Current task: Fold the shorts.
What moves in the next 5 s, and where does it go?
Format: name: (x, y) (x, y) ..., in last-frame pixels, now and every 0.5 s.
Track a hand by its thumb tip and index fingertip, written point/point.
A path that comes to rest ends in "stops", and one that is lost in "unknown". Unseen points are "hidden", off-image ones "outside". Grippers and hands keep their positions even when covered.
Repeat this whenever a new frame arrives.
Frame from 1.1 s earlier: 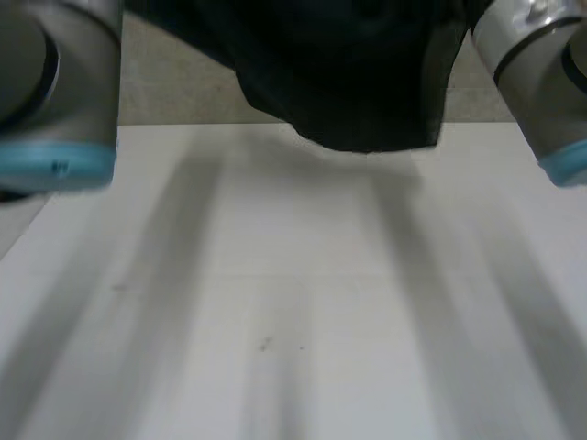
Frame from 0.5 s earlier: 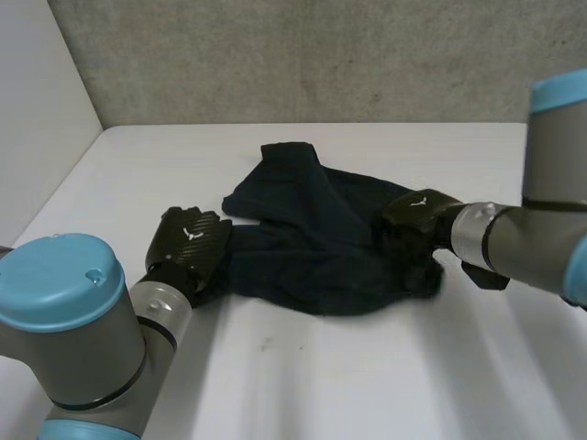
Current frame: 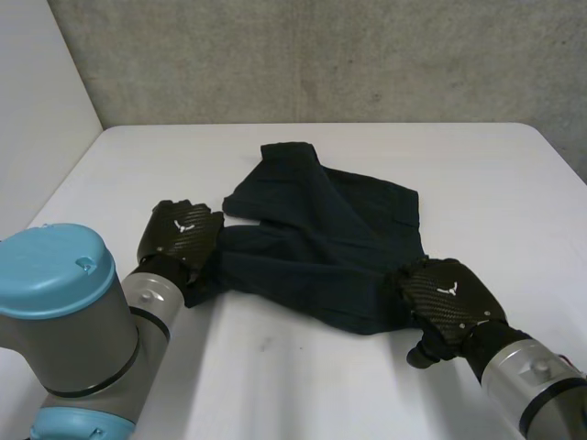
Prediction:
dark shorts: (317, 246) (317, 246) (318, 237) (331, 274) (342, 231) (336, 202) (316, 199) (310, 243) (307, 299) (305, 309) (304, 306)
left robot hand: (212, 261)/(220, 217) (210, 260)/(218, 215) (190, 288)/(205, 238) (209, 311)/(220, 268) (245, 198)/(252, 160) (249, 174)/(255, 138) (229, 247)/(234, 210) (226, 255)/(240, 204) (228, 248)/(252, 179) (233, 245)/(249, 195) (227, 251)/(235, 218)
right robot hand: (414, 358)/(392, 287) (421, 319)/(404, 278) (450, 283)/(420, 241) (460, 313)/(433, 277) (451, 228)/(433, 194) (432, 198)/(417, 165) (414, 240)/(393, 203) (428, 297)/(401, 257) (451, 357)/(417, 315) (455, 369)/(418, 324) (454, 368)/(416, 321)

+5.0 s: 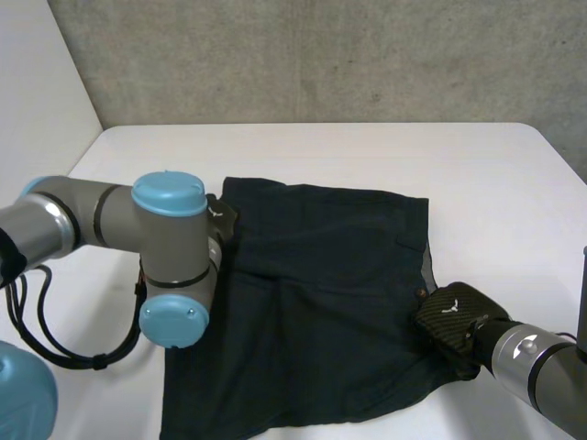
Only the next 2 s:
dark shorts: (304, 306) (307, 286) (316, 279) (332, 221) (321, 222)
left robot hand: (227, 251)/(235, 218) (196, 296)/(223, 257) (209, 319)/(227, 278) (244, 161)/(248, 124) (223, 246)/(238, 190)
right robot hand: (454, 368)/(416, 321) (447, 301)/(425, 263) (444, 294)/(425, 252) (417, 180)/(403, 145) (416, 280)/(396, 216)

